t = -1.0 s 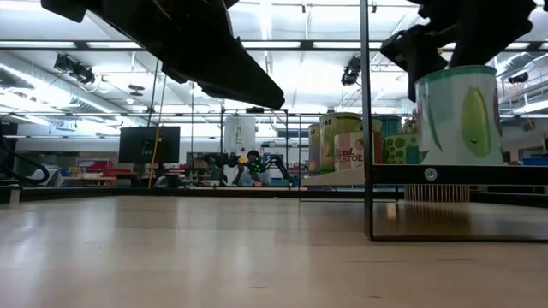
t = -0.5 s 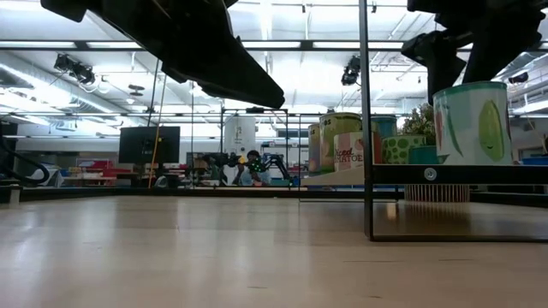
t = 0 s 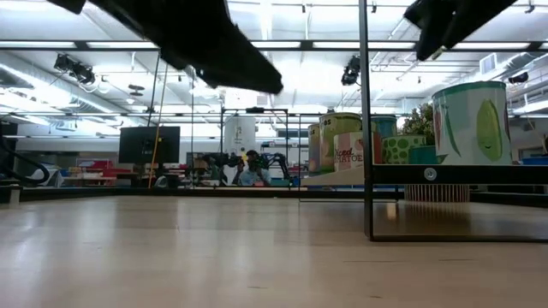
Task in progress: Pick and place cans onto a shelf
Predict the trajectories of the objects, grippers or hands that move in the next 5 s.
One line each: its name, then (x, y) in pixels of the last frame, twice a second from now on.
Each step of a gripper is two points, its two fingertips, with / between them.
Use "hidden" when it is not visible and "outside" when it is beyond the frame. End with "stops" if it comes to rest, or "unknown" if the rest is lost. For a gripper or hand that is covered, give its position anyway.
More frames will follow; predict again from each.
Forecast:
robot's left gripper: (278, 89)/(276, 80) (262, 85)/(256, 76) (238, 51)/(232, 36) (216, 44)/(211, 31) (181, 60)/(177, 50) (163, 68)/(158, 60) (149, 47)/(144, 39) (136, 30)/(126, 21) (141, 53)/(132, 42) stops
robot's right gripper: (445, 48)/(420, 60) (475, 34)/(451, 51) outside/(446, 22) outside/(437, 9) (453, 15)/(433, 34) (445, 30)/(430, 44) (436, 35)/(426, 50) (422, 58)/(419, 72) (419, 78)/(419, 92) stops

